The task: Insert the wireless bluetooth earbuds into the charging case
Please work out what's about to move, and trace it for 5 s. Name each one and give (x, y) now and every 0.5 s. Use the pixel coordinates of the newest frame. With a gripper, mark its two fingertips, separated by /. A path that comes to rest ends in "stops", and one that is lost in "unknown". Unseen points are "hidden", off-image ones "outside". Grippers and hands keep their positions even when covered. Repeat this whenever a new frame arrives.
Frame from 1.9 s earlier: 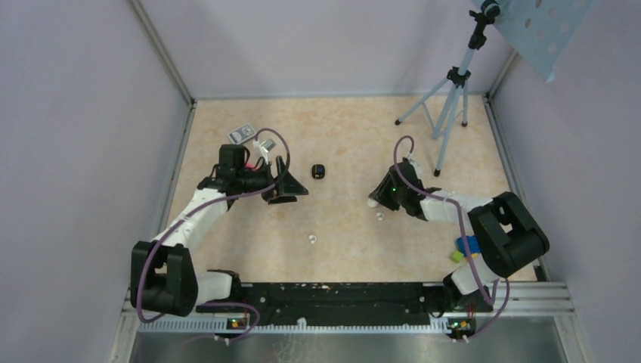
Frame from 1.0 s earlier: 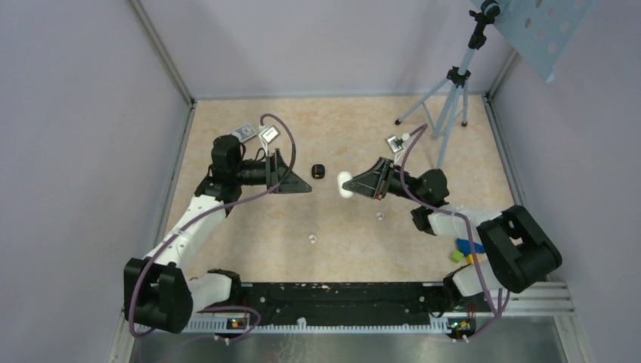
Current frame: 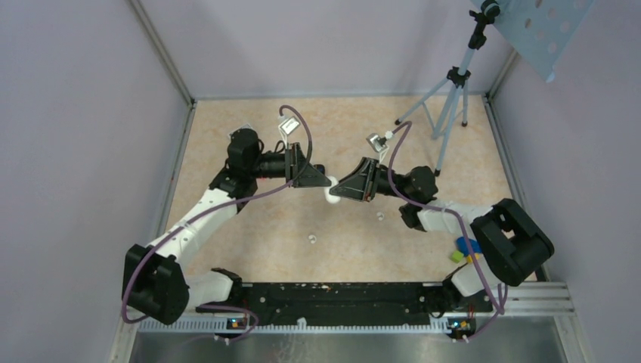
robot's right gripper: (329, 189)/(328, 188) (328, 188)/(327, 187) (328, 185)/(327, 183) (337, 185)/(335, 183) (337, 188)/(335, 187) (335, 191)/(333, 189) (335, 186)/(334, 186) (335, 185)/(334, 185) (335, 184)/(335, 184) (342, 186)/(340, 185) (342, 185)/(340, 185)

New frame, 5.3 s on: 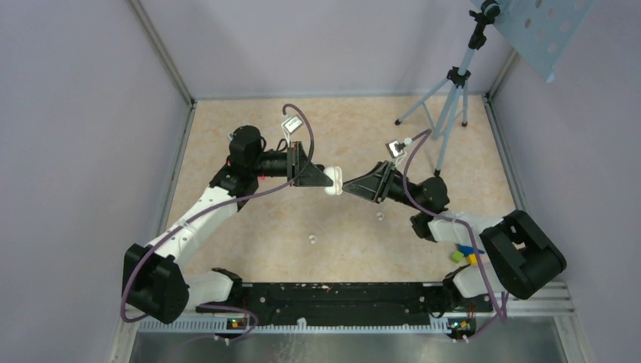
white charging case: (334, 180) (334, 180) (333, 180) (333, 180) (332, 175) (341, 181) (348, 194) (344, 198) stops
robot's left gripper: (332, 182)/(333, 182) (332, 182)/(332, 182) (332, 182)/(332, 182) (332, 181)/(332, 182) (329, 180)/(330, 181) (309, 173)/(315, 174) (320, 181)/(329, 178) (331, 192)/(341, 186) (340, 189)/(346, 187) stops
robot's right gripper: (343, 184)/(341, 184) (344, 185)/(344, 183) (340, 181)/(339, 178) (337, 180)/(336, 179) (333, 178)/(333, 178) (350, 178)/(350, 177) (356, 200)/(356, 200) (348, 188)/(348, 187) (344, 192)/(344, 191) stops

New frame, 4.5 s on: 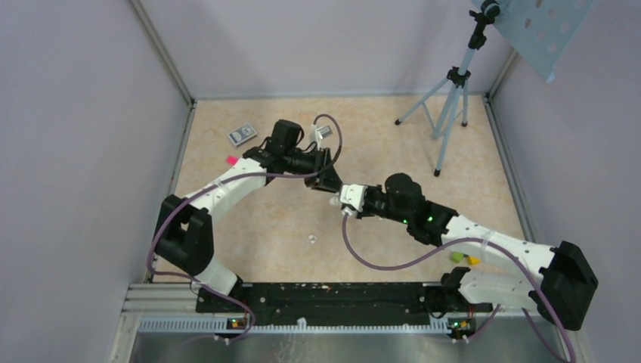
robot's left gripper: (343, 191)/(347, 190) (341, 192)/(347, 191) (341, 197)/(345, 197) (341, 197)/(344, 197) (339, 198)/(348, 197) (333, 195)/(345, 195) (327, 187)/(341, 192) (300, 189)/(318, 191) (311, 209)/(325, 208) (323, 207)/(335, 205) (328, 206)/(337, 204)
robot's right gripper: (344, 193)/(344, 192) (345, 194)/(345, 194) (345, 194)/(345, 193) (345, 194)/(345, 194) (347, 193)/(347, 193) (352, 192)/(352, 192) (351, 195)/(351, 195) (346, 210)/(346, 209) (342, 207)/(342, 206) (340, 198)/(340, 198) (340, 197)/(340, 197)

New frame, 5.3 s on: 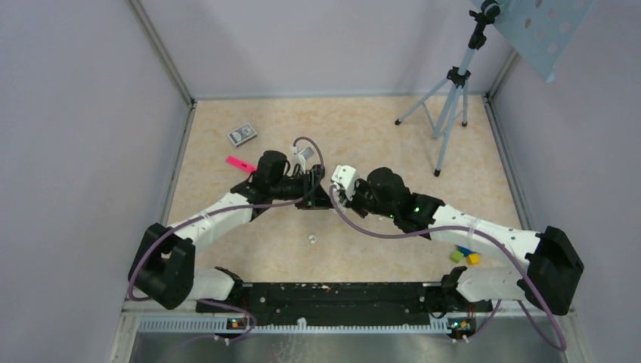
white charging case: (339, 200) (339, 195) (339, 181) (338, 165) (338, 162) (335, 163) stops
robot's left gripper: (331, 206)/(337, 205) (333, 202)/(337, 200) (331, 181)/(334, 179) (333, 168)/(334, 165) (333, 167)/(334, 164) (331, 169)/(332, 166) (331, 169)/(331, 166) (329, 168)/(330, 166) (329, 168)/(329, 167) (326, 170)/(329, 168) (311, 177)/(322, 176)
robot's right gripper: (341, 198)/(341, 197) (341, 196)/(355, 177) (363, 176)/(381, 172) (350, 182)/(356, 179) (342, 178)/(346, 175) (340, 173)/(341, 171) (338, 170)/(339, 169) (336, 169)/(336, 168) (336, 167)/(335, 167) (335, 169)/(335, 169) (340, 170)/(341, 170)

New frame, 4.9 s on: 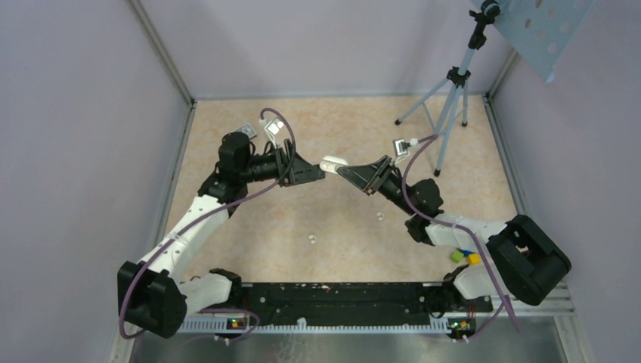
white charging case: (334, 164) (334, 176) (338, 198) (341, 207) (343, 212) (343, 213) (343, 213) (339, 209) (329, 204) (320, 205) (319, 205)
robot's left gripper: (316, 177)/(324, 174) (306, 183)/(316, 189) (313, 185)/(321, 191) (329, 193)/(335, 201) (340, 202)/(345, 209) (342, 208)/(346, 213) (343, 209)/(345, 211) (341, 209)/(343, 211) (319, 202)/(322, 202) stops
robot's right gripper: (339, 167)/(339, 167) (341, 174)/(342, 173) (345, 199)/(345, 197) (348, 207)/(348, 205) (348, 207)/(348, 205) (348, 207)/(348, 206) (348, 208)/(348, 206) (347, 208)/(349, 200) (356, 198)/(368, 187) (382, 210)/(402, 210) (381, 213)/(386, 213)

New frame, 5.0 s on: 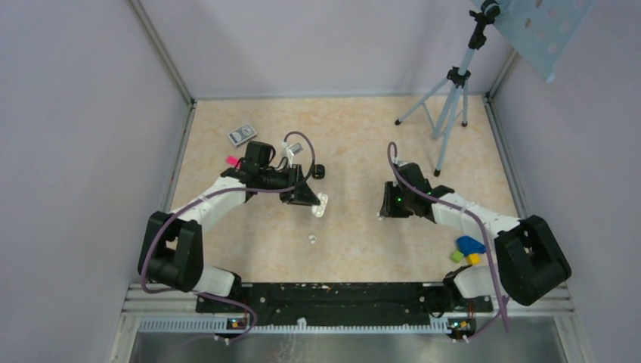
white charging case: (319, 205) (319, 205) (319, 205) (319, 205) (322, 197) (322, 190) (322, 188) (322, 188) (322, 188) (302, 192) (284, 196)
white earbud: (380, 217) (379, 217) (378, 217) (378, 214) (350, 188) (333, 190) (323, 194) (322, 194) (322, 194) (303, 198) (286, 202)
robot's left gripper: (317, 203)/(320, 202) (317, 203)/(320, 202) (317, 204)/(320, 203) (317, 203)/(320, 202) (319, 198)/(322, 196) (319, 188)/(321, 186) (319, 187)/(321, 185) (319, 188)/(321, 186) (319, 189)/(321, 187) (308, 192)/(311, 190) (280, 197)/(283, 194)
robot's right gripper: (381, 213)/(386, 213) (382, 214)/(387, 214) (376, 213)/(382, 213) (379, 212)/(379, 212) (353, 188)/(353, 188) (333, 195)/(333, 195) (327, 192)/(327, 192) (326, 191)/(326, 191) (324, 193)/(329, 193) (338, 191)/(346, 190) (313, 240)/(321, 236)

